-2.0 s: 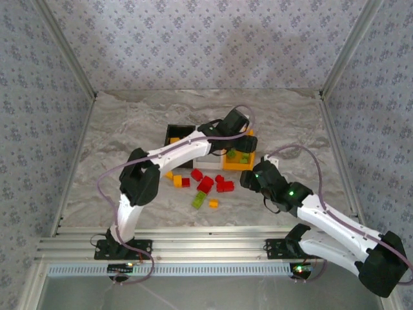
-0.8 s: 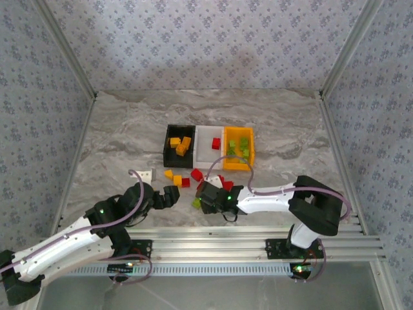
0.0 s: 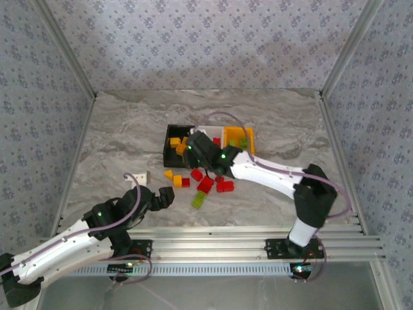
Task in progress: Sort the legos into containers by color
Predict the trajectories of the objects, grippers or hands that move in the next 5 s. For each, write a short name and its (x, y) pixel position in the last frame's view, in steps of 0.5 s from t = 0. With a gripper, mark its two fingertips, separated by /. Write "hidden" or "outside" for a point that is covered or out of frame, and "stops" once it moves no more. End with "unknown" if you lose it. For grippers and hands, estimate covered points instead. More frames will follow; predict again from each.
robot's left gripper: (148, 192)/(170, 189) (147, 195)/(169, 192) (153, 194)/(173, 192) (165, 185)/(178, 185) (171, 178)/(181, 178) (165, 188)/(172, 188) (161, 190)/(176, 190) (166, 190)/(173, 190) (172, 144)/(178, 143) (175, 133)/(187, 132) (177, 132)/(201, 131)
robot's right gripper: (188, 157)/(196, 155) (172, 137)/(186, 135) (175, 141)/(192, 138) (199, 163)/(215, 160) (202, 161)/(218, 158) (205, 162)/(222, 160) (205, 162)/(222, 160) (208, 162)/(225, 160) (214, 167)/(230, 166) (220, 170)/(237, 170) (223, 173)/(240, 173)

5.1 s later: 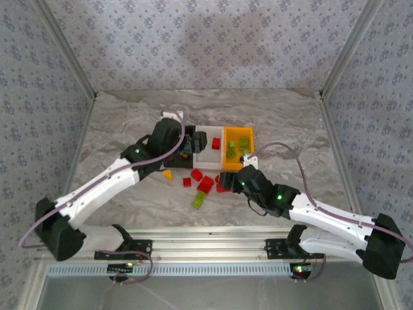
red lego brick: (228, 186) hidden hidden hidden hidden hidden hidden hidden (207, 149) (207, 149) hidden
robot's left gripper: (178, 136)/(202, 135) (174, 186)/(195, 188) (168, 191)/(189, 190) (168, 191)/(188, 190) (166, 191)/(187, 191) (164, 191)/(185, 190) (162, 193)/(184, 191) (173, 199)/(194, 204) (190, 202)/(204, 209) (197, 204)/(203, 206) (212, 172)/(218, 174)
robot's right gripper: (223, 174)/(241, 174) (223, 186)/(240, 185) (227, 187)/(244, 188) (236, 182)/(254, 186) (235, 181)/(248, 182) (228, 173)/(237, 173) (201, 147)/(211, 146) (201, 141)/(217, 141) (218, 153)/(235, 154) (225, 157)/(242, 158) (240, 169)/(257, 172)

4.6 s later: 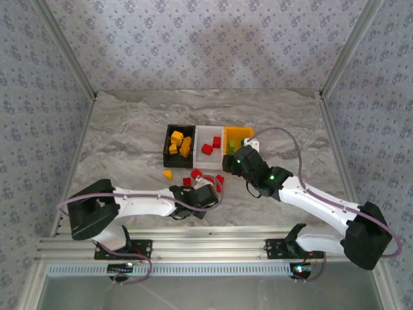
small red lego brick: (220, 187) (220, 187) (220, 187) (220, 187) hidden hidden hidden hidden (233, 147) stops
robot's left gripper: (196, 202)/(202, 205) (220, 157)/(227, 159) (233, 142)/(246, 145) (211, 140)/(233, 145) (173, 182)/(195, 185) (162, 188)/(184, 188) (159, 192)/(180, 192) (158, 193)/(179, 191) (157, 191)/(178, 191) (158, 189)/(179, 188) (155, 189)/(177, 187)
robot's right gripper: (228, 158)/(245, 160) (241, 171)/(258, 174) (241, 174)/(258, 177) (226, 180)/(244, 180) (216, 186)/(229, 185) (218, 187)/(223, 186) (230, 167)/(235, 168) (228, 139)/(241, 141) (225, 140)/(242, 142) (234, 144)/(246, 147) (230, 142)/(243, 144)

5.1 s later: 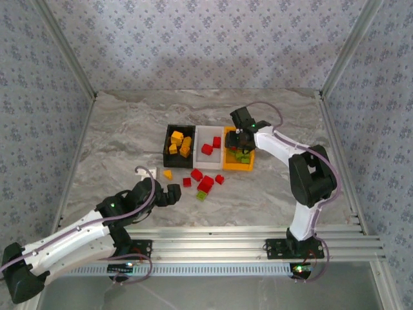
small red lego brick: (233, 147) hidden hidden hidden hidden hidden (201, 156) stops
robot's left gripper: (155, 189)/(176, 187) (154, 189)/(176, 187) (154, 190)/(176, 187) (154, 191)/(176, 188) (154, 191)/(176, 188) (153, 191)/(175, 188) (153, 192)/(175, 189) (157, 180)/(176, 179) (162, 175)/(173, 174) (166, 175)/(172, 175) (171, 141)/(177, 140)
robot's right gripper: (230, 143)/(243, 144) (229, 142)/(241, 143) (229, 144)/(240, 145) (230, 144)/(237, 145) (229, 142)/(236, 143) (206, 147)/(214, 146) (199, 147)/(215, 145) (211, 163)/(227, 161) (219, 163)/(235, 162) (223, 165)/(239, 165) (225, 170)/(241, 171)

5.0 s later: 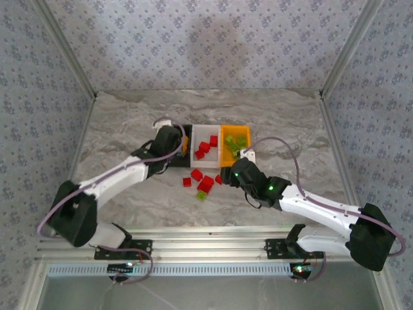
small red lego brick: (219, 179) (219, 179) hidden hidden hidden hidden hidden hidden (208, 156) stops
robot's left gripper: (170, 143)/(176, 142) (172, 137)/(192, 134) (174, 166)/(196, 167) (161, 182)/(182, 180) (160, 183)/(181, 180) (159, 185)/(180, 183) (165, 191)/(186, 192) (190, 193)/(206, 199) (198, 196)/(205, 199) (208, 186)/(214, 189) (232, 138)/(237, 139)
robot's right gripper: (225, 170)/(241, 170) (223, 175)/(240, 175) (218, 175)/(235, 176) (216, 176)/(229, 177) (224, 180)/(231, 181) (209, 148)/(217, 149) (203, 137)/(220, 137) (222, 156)/(239, 158) (229, 155)/(246, 157) (242, 163)/(258, 167) (244, 171)/(261, 175)

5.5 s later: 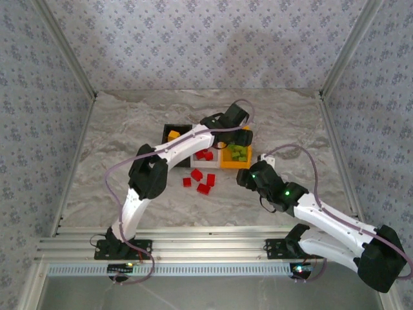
red lego brick: (203, 189) (203, 189) (203, 189) hidden hidden hidden hidden (202, 148) stops
robot's left gripper: (234, 136)/(248, 139) (204, 140)/(226, 143) (167, 185)/(188, 186) (161, 187)/(181, 187) (160, 186)/(180, 186) (161, 187)/(181, 187) (160, 188)/(180, 187) (161, 190)/(183, 191) (173, 185)/(192, 187) (184, 181)/(192, 182) (187, 173)/(193, 174)
robot's right gripper: (242, 173)/(258, 177) (224, 176)/(242, 177) (197, 184)/(215, 183) (196, 185)/(215, 186) (205, 187)/(216, 188) (219, 194)/(229, 194) (206, 153)/(216, 154) (198, 138)/(215, 139) (205, 143)/(223, 144) (211, 146)/(230, 148) (222, 158)/(240, 161)

